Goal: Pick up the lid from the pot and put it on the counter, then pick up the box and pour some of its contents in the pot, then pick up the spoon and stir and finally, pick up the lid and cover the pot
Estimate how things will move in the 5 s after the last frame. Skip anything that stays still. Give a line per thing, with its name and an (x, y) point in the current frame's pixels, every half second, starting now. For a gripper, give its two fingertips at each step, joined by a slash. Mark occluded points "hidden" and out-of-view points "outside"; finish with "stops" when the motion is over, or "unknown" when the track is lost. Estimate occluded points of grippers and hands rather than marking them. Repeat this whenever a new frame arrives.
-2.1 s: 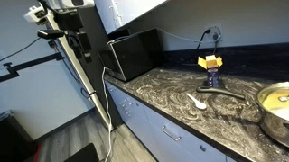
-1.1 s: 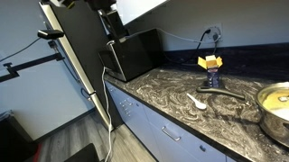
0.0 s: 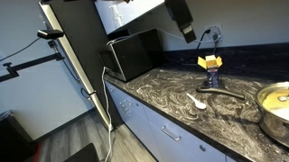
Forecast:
glass pot lid: (285, 102) (285, 102) (285, 102) (285, 102) (285, 102) (285, 101) (286, 90) (265, 72) (217, 56) (158, 57) (152, 59)
gripper: (192, 39)/(184, 30) (261, 52)/(246, 43) outside/(279, 55) outside outside outside outside outside (206, 39)/(204, 39) (152, 45)/(151, 44) (149, 47)/(148, 47)

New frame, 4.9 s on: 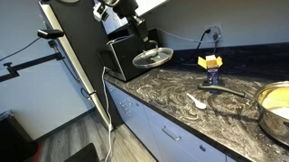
glass pot lid: (153, 57) (149, 64) (150, 72) (155, 78) (160, 84) (163, 87) stops
gripper: (149, 45)/(147, 45) (145, 54)/(143, 53) (147, 64)/(146, 64) (154, 72)/(153, 71) (160, 76)/(158, 76) (161, 78)/(159, 78) (161, 80)/(159, 80) (163, 78)/(158, 77) (169, 61)/(161, 58) (173, 46)/(167, 41) (186, 51)/(184, 43)

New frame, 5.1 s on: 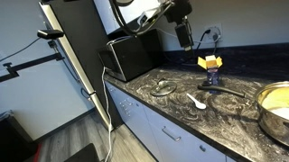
gripper: (192, 55)/(191, 45) (194, 67)/(200, 54) (193, 68)/(207, 56) (177, 69)/(199, 62) (175, 68)/(197, 64) (181, 67)/(206, 66) (195, 67)/(220, 64) (199, 73)/(224, 70) (200, 77)/(225, 75) (204, 81)/(228, 79) (205, 84)/(229, 83)

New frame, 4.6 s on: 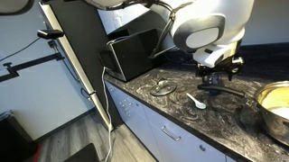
open blue pasta box: (212, 74) (212, 74) (212, 74) (212, 74) (212, 74) (212, 74) (212, 74) (213, 73) (216, 70) (221, 63) (227, 56)
gripper: (204, 81)/(229, 79) (205, 85)/(228, 84) (204, 87)/(226, 86) (205, 86)/(227, 85) (204, 87)/(226, 86) (204, 87)/(225, 85) (208, 87)/(221, 86) (212, 86)/(220, 85) (215, 82)/(222, 81) (222, 78)/(230, 76) (225, 70)/(235, 68)

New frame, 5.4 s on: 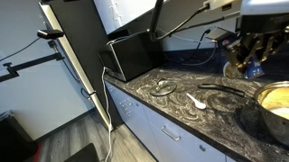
open blue pasta box: (238, 55) (250, 57) (263, 60) (285, 59) (287, 62) hidden hidden hidden hidden hidden hidden
gripper: (242, 71)/(253, 68) (267, 74)/(281, 70) (271, 77)/(285, 73) outside outside outside outside outside outside outside outside

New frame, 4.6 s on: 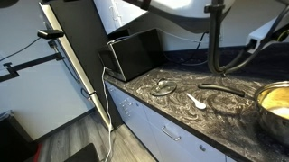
open blue pasta box: hidden hidden hidden (287, 73) (287, 72) (287, 72) (287, 71) (287, 71) (287, 68) (286, 57) (282, 44)

